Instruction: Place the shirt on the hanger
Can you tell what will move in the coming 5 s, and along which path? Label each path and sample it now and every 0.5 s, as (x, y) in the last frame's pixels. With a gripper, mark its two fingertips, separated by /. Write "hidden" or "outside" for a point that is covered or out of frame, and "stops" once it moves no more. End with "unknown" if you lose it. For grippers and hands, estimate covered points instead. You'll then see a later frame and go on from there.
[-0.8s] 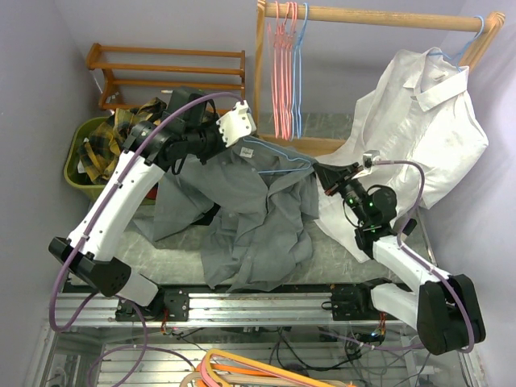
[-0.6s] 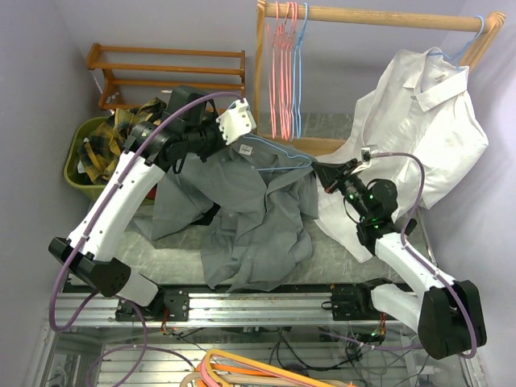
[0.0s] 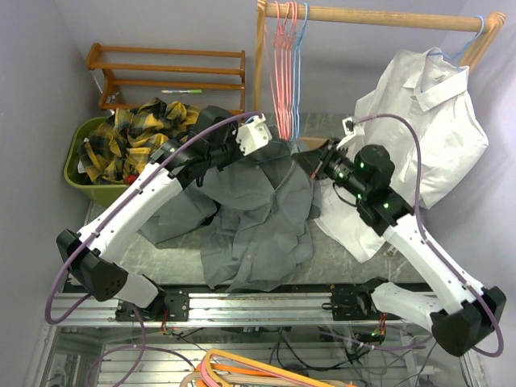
gray button-up shirt: (244, 213) (242, 211) (238, 226) stops
light blue wire hanger: (260, 149) (262, 158) (253, 195) (249, 204) (252, 196) (252, 189) (254, 189) (256, 186) (260, 185) stops
robot's left gripper: (231, 149)/(231, 149) (243, 158)/(243, 158) (231, 193)/(231, 193) (228, 198)/(228, 198) (229, 189)/(229, 189) (230, 185)/(230, 185) (233, 183)/(233, 183) (235, 183)/(235, 183) (242, 185)/(242, 185) (248, 187)/(248, 188) (248, 187)/(248, 187)
robot's right gripper: (293, 154)/(294, 154) (236, 241)/(251, 223) (266, 232)/(295, 203) (300, 229)/(324, 191) (299, 169)/(327, 148) (297, 185)/(308, 164) (281, 200)/(287, 176) (277, 198)/(280, 185) (269, 200)/(269, 198) (265, 194)/(266, 190) (269, 195)/(271, 189)

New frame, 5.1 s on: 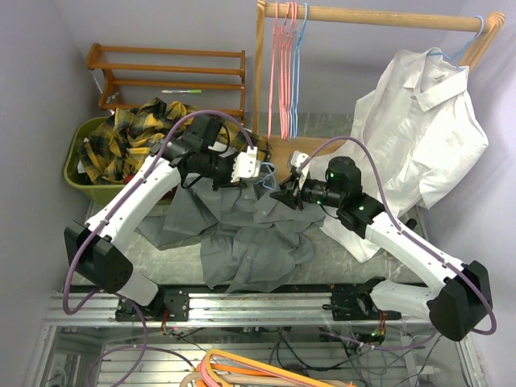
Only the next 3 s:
gray button-up shirt: (239, 228) (239, 228) (242, 223) (255, 222) (279, 215) (311, 191) (343, 168)
light blue wire hanger: (263, 186) (265, 184) (277, 177) (302, 181) (332, 165) (367, 117) (402, 69)
robot's left gripper: (248, 187)/(248, 187) (246, 187)/(246, 187) (222, 154)/(227, 183) (195, 150)/(205, 175) (170, 112)/(195, 131) (150, 134)/(179, 148) (134, 122)/(166, 130)
robot's right gripper: (270, 195)/(272, 189) (272, 198)/(274, 194) (289, 193)/(290, 192) (306, 208)/(307, 207) (333, 181)/(335, 181) (398, 115)/(399, 116) (411, 80)/(413, 81)

